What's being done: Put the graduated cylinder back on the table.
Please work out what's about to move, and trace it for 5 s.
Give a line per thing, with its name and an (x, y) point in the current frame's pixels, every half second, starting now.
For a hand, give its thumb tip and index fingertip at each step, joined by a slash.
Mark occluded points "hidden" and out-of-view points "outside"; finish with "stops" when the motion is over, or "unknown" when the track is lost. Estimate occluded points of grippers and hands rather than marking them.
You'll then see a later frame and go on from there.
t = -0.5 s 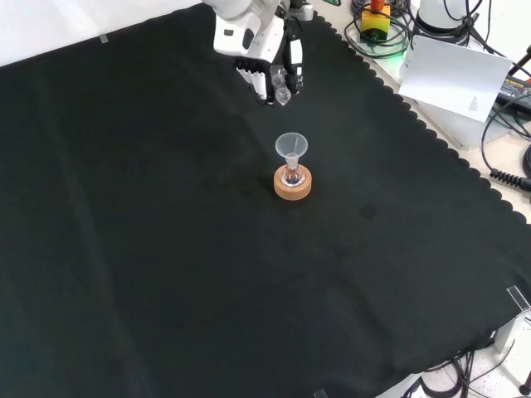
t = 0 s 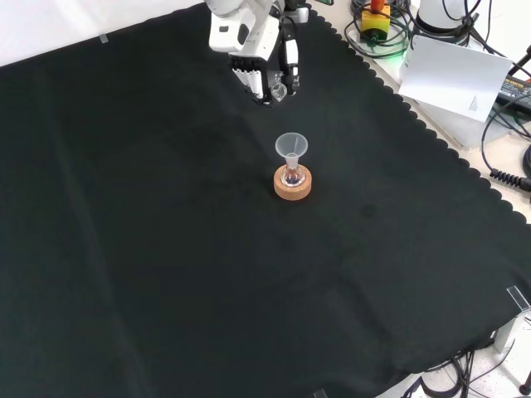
clear glass graduated cylinder: (278, 87) (262, 99) (246, 110) (241, 119) (238, 127) (234, 135) (228, 140) (225, 142) (222, 143) stops
white five-fingered robot hand: (290, 90)/(266, 100) (274, 101)/(252, 110) (259, 111)/(237, 120) (253, 122)/(231, 128) (251, 133)/(228, 136) (247, 141)/(223, 145) (240, 146)/(218, 149) (237, 148)/(215, 151) (234, 149)/(212, 153) stops

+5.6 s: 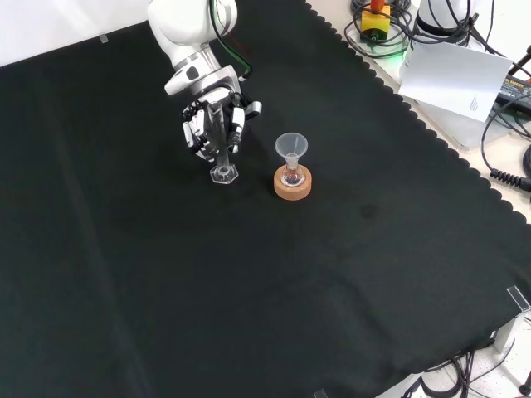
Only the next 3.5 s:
white five-fingered robot hand: (233, 151)/(206, 153) (229, 151)/(198, 154) (226, 152)/(190, 155) (227, 150)/(183, 153) (228, 139)/(172, 141) (226, 114)/(166, 111) (234, 77)/(172, 69) (242, 39)/(179, 27)

